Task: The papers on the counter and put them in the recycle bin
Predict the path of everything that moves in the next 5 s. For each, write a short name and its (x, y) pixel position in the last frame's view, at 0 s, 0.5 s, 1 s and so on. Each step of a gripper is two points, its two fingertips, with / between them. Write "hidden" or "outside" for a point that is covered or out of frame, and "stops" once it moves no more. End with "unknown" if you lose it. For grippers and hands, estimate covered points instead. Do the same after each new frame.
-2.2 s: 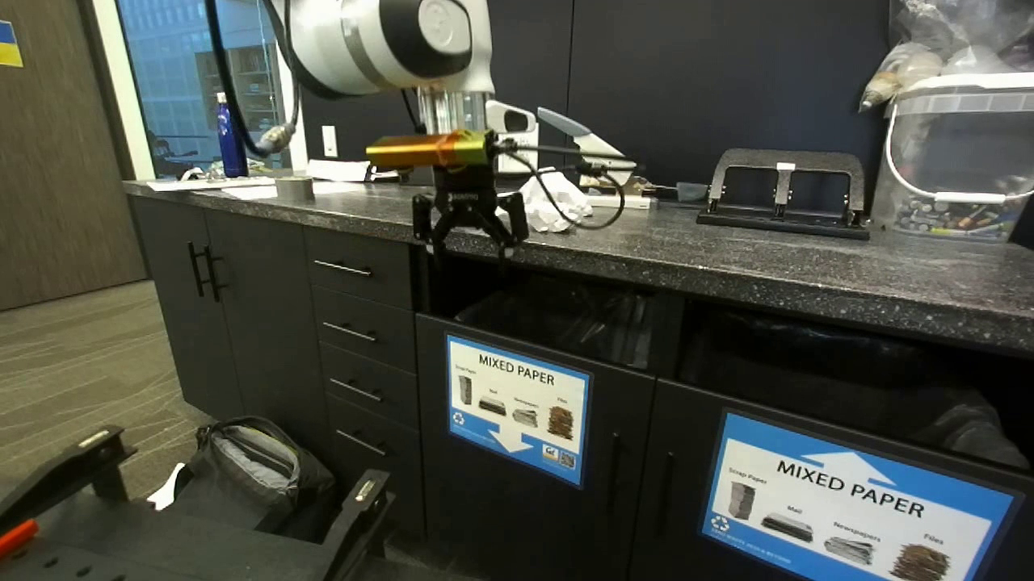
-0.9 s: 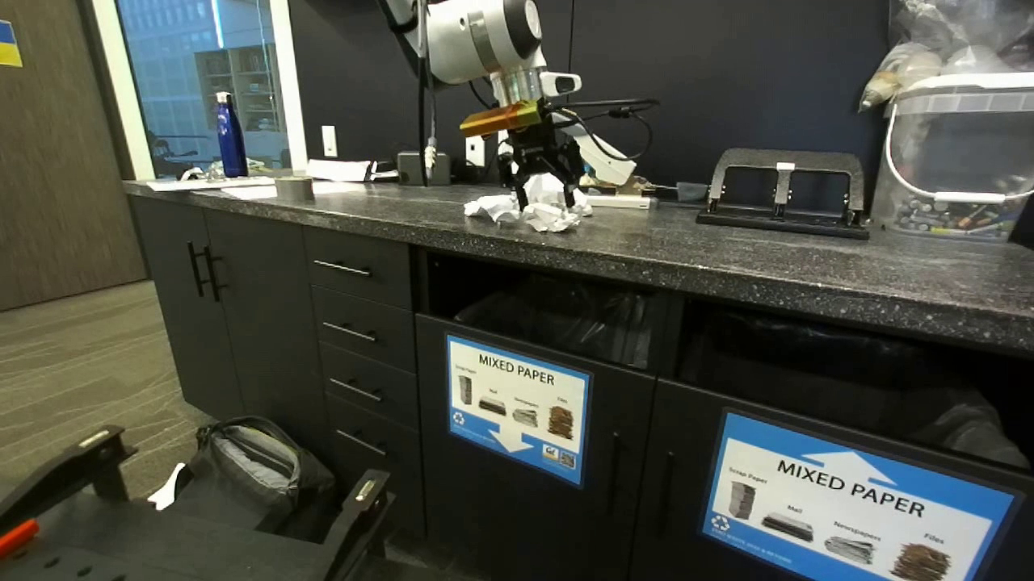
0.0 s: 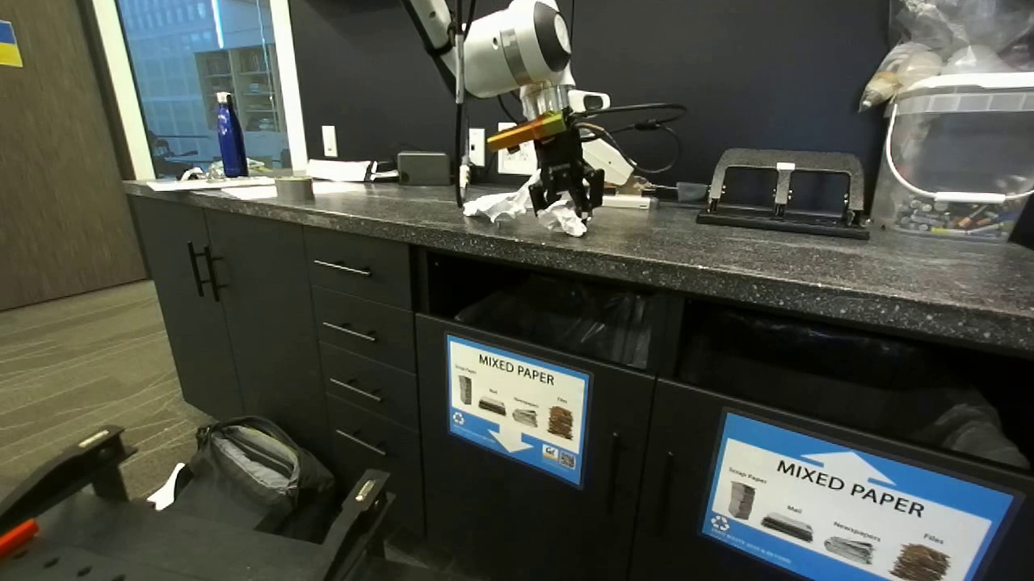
small crumpled white paper: (562, 218) (549, 224) (494, 244) (443, 297) (439, 336) (472, 346) (498, 325) (521, 314) (534, 319) hidden hidden
gripper: (584, 233)/(569, 235) (571, 251)/(560, 252) (517, 271)/(505, 272) (463, 324)/(452, 323) (458, 348)/(449, 345) (490, 373)/(483, 369) (518, 336)/(511, 332) (538, 311)/(532, 306) (557, 314)/(541, 302) (557, 312)/(525, 290) (524, 330)/(490, 311)

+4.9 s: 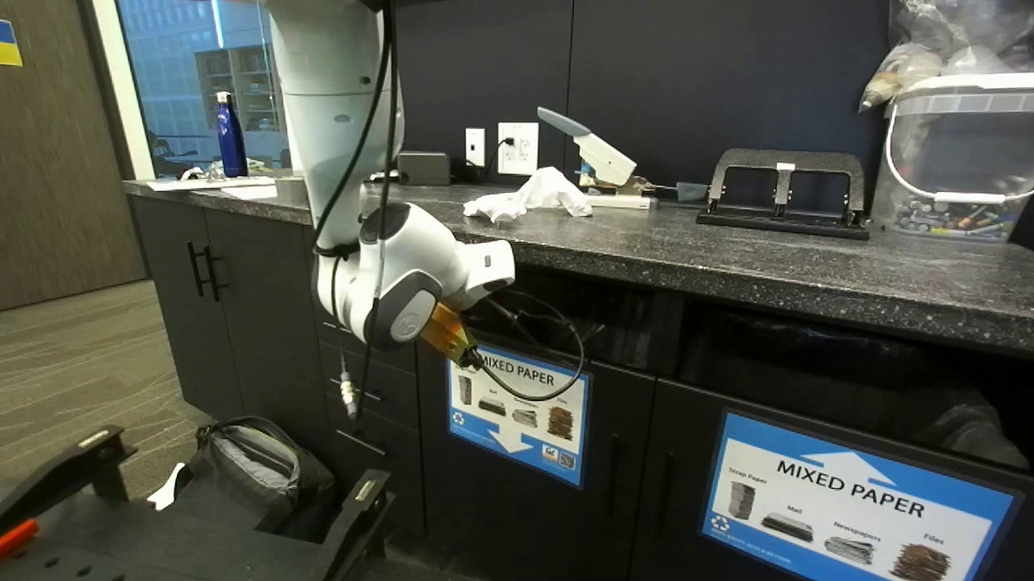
large crumpled white paper: (549, 194) (549, 194) (549, 194) (549, 194) (549, 194) (552, 194) (566, 195) (587, 196) (597, 197) (617, 199) (634, 203)
gripper: (532, 331)/(499, 312) (504, 316)/(467, 301) (462, 286)/(421, 269) (503, 208)/(464, 192) (533, 151)/(496, 140) (568, 167)/(530, 162) (592, 187)/(554, 183) (594, 212)/(577, 209) (594, 212)/(589, 212) (614, 216)/(609, 217) (634, 219)/(628, 221)

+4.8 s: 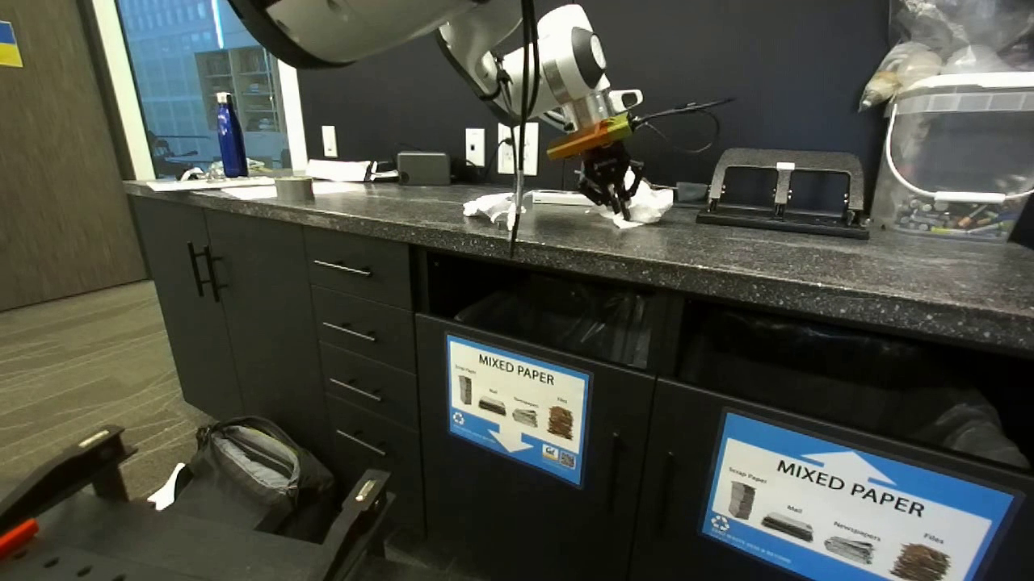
large crumpled white paper: (635, 203) (633, 203) (603, 198) (570, 193) (511, 254) (453, 323) (439, 348) (473, 333) (507, 317) (539, 306) (554, 310)
gripper: (629, 219)/(624, 220) (625, 218)/(620, 220) (592, 211)/(585, 213) (564, 190)/(557, 190) (497, 211)/(488, 210) (437, 335)/(429, 332) (418, 365)/(410, 364) (452, 351)/(446, 351) (500, 332)/(495, 332) (521, 320)/(516, 320) (535, 323)/(530, 324)

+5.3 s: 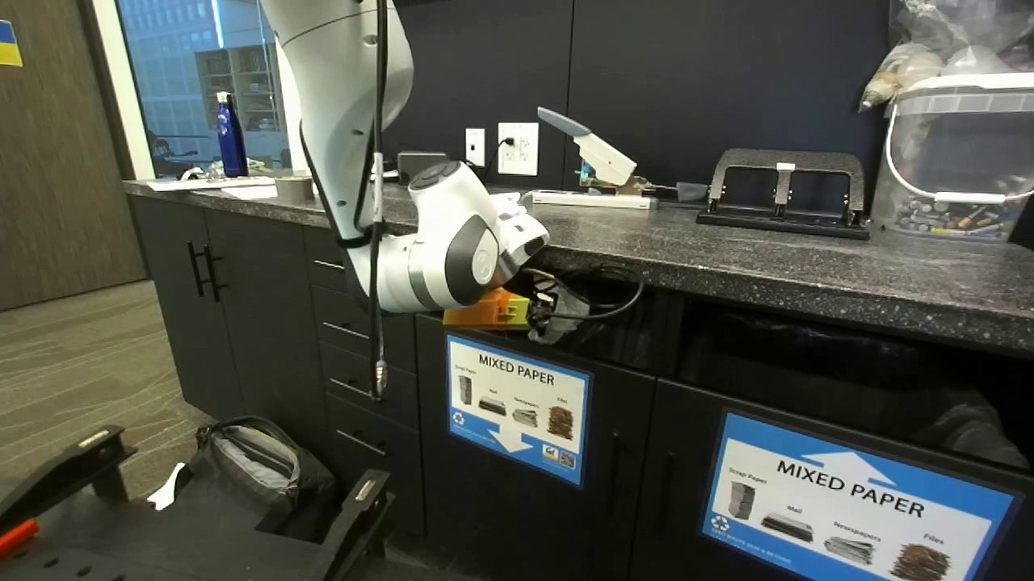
crumpled white paper: (494, 208) (494, 208) (494, 208) (494, 208) (494, 208) (494, 208) (495, 209) (496, 210) (486, 211) (472, 214) (464, 237)
gripper: (540, 329)/(532, 330) (548, 326)/(516, 326) (513, 303)/(466, 301) (469, 268)/(415, 271) (468, 139)/(414, 160) (486, 156)/(434, 176) (520, 184)/(472, 201) (529, 203)/(488, 216) (509, 221)/(494, 225) (492, 229)/(485, 231) (431, 267)/(421, 268)

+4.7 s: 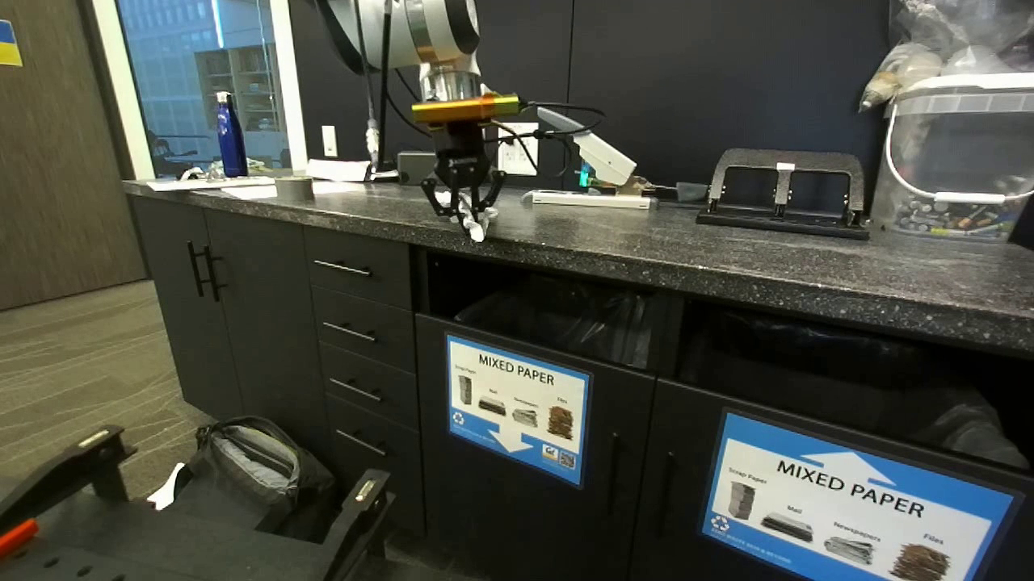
crumpled white paper: (467, 215) (463, 248) (458, 282) (455, 313) (473, 310) (489, 305) (500, 299) (510, 300) (517, 299) hidden hidden
gripper: (479, 236)/(470, 237) (407, 287)/(397, 288) (383, 336)/(374, 335) (441, 361)/(435, 359) (460, 379)/(454, 378) (479, 336)/(474, 335) (492, 322)/(487, 320) (505, 312)/(500, 309) (524, 318)/(511, 313) (524, 317)/(491, 307) (484, 304)/(445, 300)

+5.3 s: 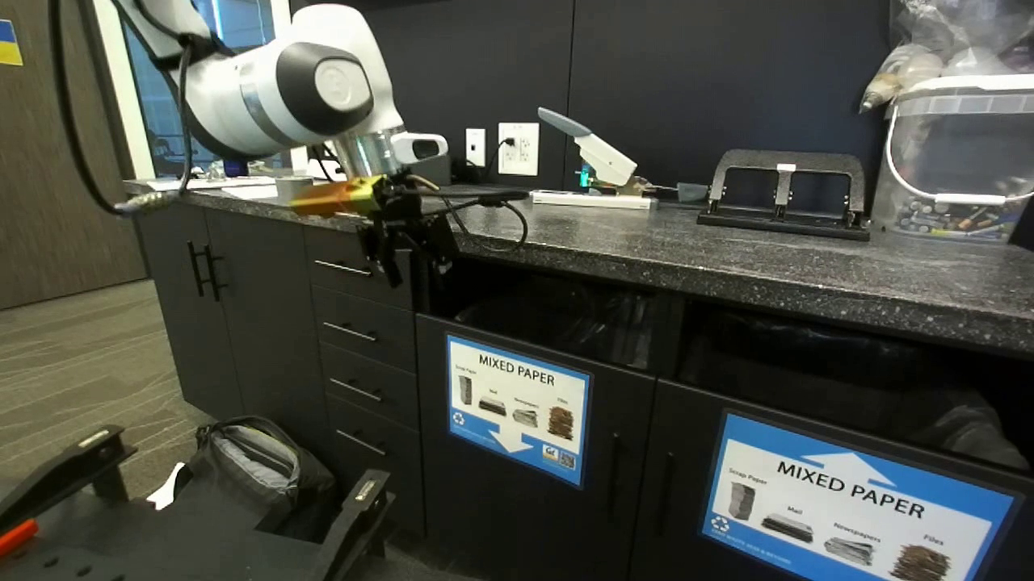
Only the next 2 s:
gripper: (446, 286)/(400, 285) (432, 219)/(367, 227) (436, 139)/(352, 153) (445, 20)/(340, 38) outside/(279, 9)

